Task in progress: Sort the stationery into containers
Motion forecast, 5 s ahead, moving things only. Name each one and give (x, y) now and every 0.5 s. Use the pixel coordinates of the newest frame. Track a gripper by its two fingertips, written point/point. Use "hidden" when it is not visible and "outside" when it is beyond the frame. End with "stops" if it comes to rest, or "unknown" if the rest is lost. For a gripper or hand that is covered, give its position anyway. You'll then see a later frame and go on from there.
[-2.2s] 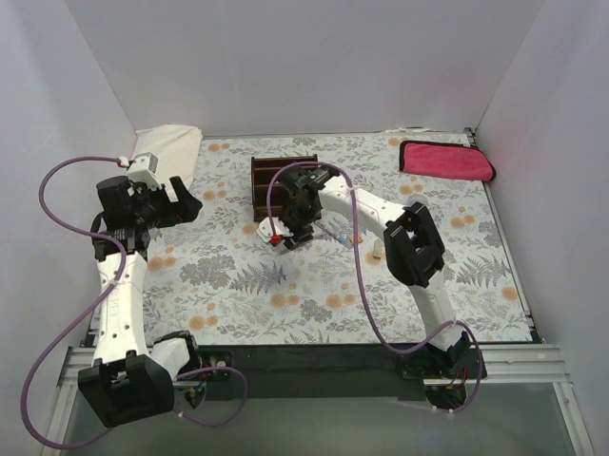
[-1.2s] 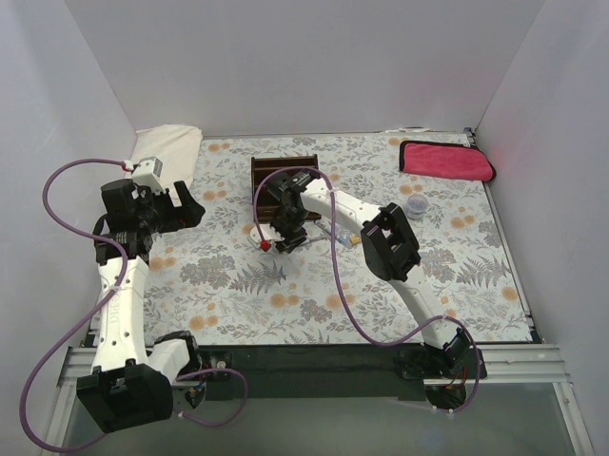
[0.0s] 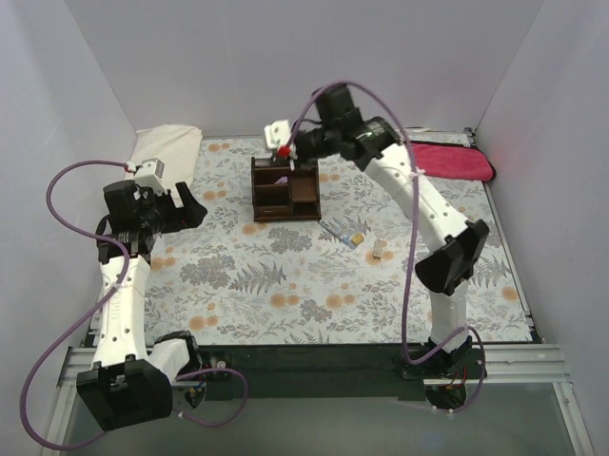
thin white-grey pen: (291, 162) (283, 148) (282, 137) (283, 147) hidden hidden hidden hidden hidden hidden hidden
blue and white pen: (338, 235) (338, 235) (338, 235) (338, 235) (338, 235) (338, 235) (338, 235) (338, 234) (321, 205) (293, 161) (279, 145)
small yellow eraser: (357, 239) (357, 239) (357, 239) (357, 239) (357, 239) (357, 239) (357, 239) (357, 239) hidden (375, 174) hidden
robot's left gripper: (178, 213)/(206, 209) (188, 207)/(212, 203) (189, 200)/(212, 196) (187, 194)/(211, 190) (186, 189)/(210, 185) (186, 189)/(210, 187) (185, 191)/(210, 189) (185, 192)/(210, 190) (185, 192)/(210, 189) (187, 191)/(211, 188) (188, 198)/(212, 194)
robot's right gripper: (269, 163)/(269, 163) (273, 122)/(273, 122) (274, 124)/(274, 124) (276, 139)/(277, 136) (302, 160)/(309, 146) (327, 201)/(331, 191) (326, 227)/(328, 217) (327, 233)/(329, 224) (325, 229)/(325, 229) (283, 134)/(283, 134) (273, 139)/(273, 139)

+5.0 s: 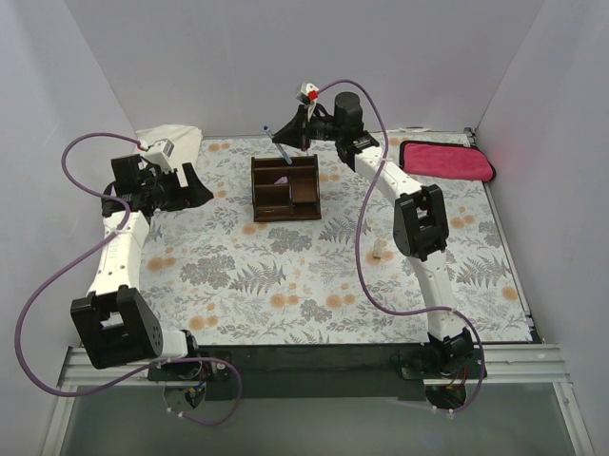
small yellow eraser: hidden hidden hidden hidden (375, 174) (375, 174) (375, 174) hidden hidden (285, 184) (265, 197)
robot's right gripper: (272, 137)/(272, 137) (273, 132)/(273, 132) (279, 145)/(279, 145) (293, 148)/(298, 139) (360, 138)/(370, 131) (363, 172)/(377, 163) (366, 178)/(379, 171) (371, 177)/(376, 175) (369, 163)/(371, 162) (291, 187)/(291, 185) (269, 199)/(269, 197)

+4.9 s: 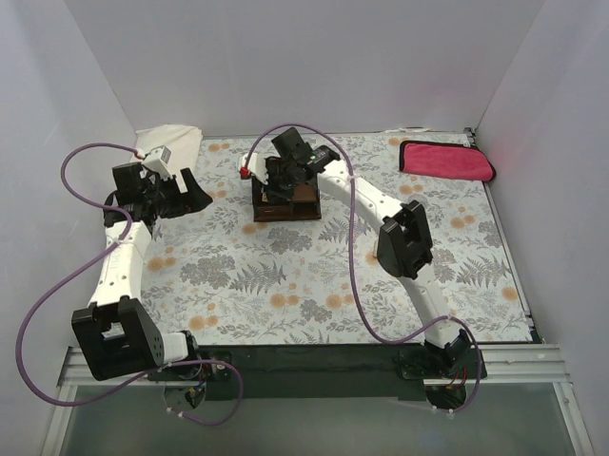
oblong white eraser: (378, 249) (378, 249) (378, 249) hidden hidden hidden (282, 186) (283, 241) (283, 244) (283, 244) hidden
robot's right gripper: (270, 199)/(270, 196) (279, 208)/(281, 197) (325, 211)/(332, 201) (368, 260)/(383, 255) (372, 253)/(381, 252) (354, 227)/(354, 227) (292, 190)/(292, 190) (288, 198)/(288, 198) (293, 232)/(291, 222) (283, 245)/(286, 235) (279, 251)/(283, 240)

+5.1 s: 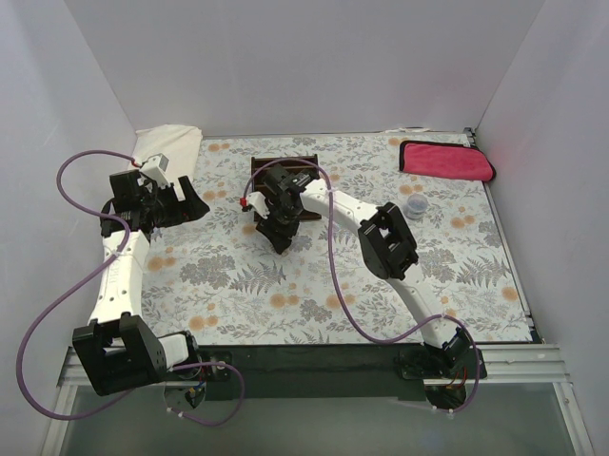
robot's left gripper: (183, 213)/(208, 207) (183, 214)/(208, 207) (183, 215)/(208, 208) (182, 209)/(207, 203) (181, 208)/(207, 203) (182, 209)/(207, 203) (182, 209)/(207, 203) (184, 208)/(208, 202) (184, 208)/(209, 202) (189, 206)/(213, 201) (193, 206)/(217, 201)
robot's right gripper: (279, 252)/(283, 241) (277, 254)/(283, 243) (282, 246)/(282, 246) (288, 199)/(288, 199) (279, 192)/(279, 192) (277, 189)/(277, 186) (278, 193)/(277, 185) (281, 197)/(281, 187) (290, 187)/(292, 176) (394, 168)/(412, 161) (391, 192)/(417, 187)

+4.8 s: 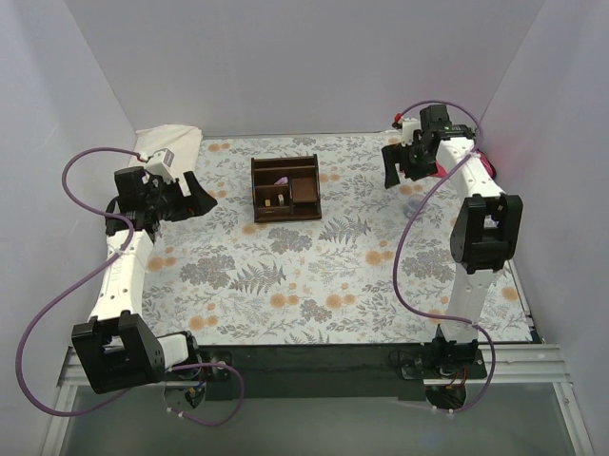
robot's right gripper: (387, 186)/(413, 179) (397, 196)/(423, 192) (400, 206)/(426, 202) (407, 209)/(425, 207) (383, 196)/(400, 187) (311, 187)/(317, 167) (307, 204)/(308, 185) (304, 196)/(304, 176) (302, 194)/(303, 174) (300, 190)/(301, 168) (297, 184)/(302, 153)

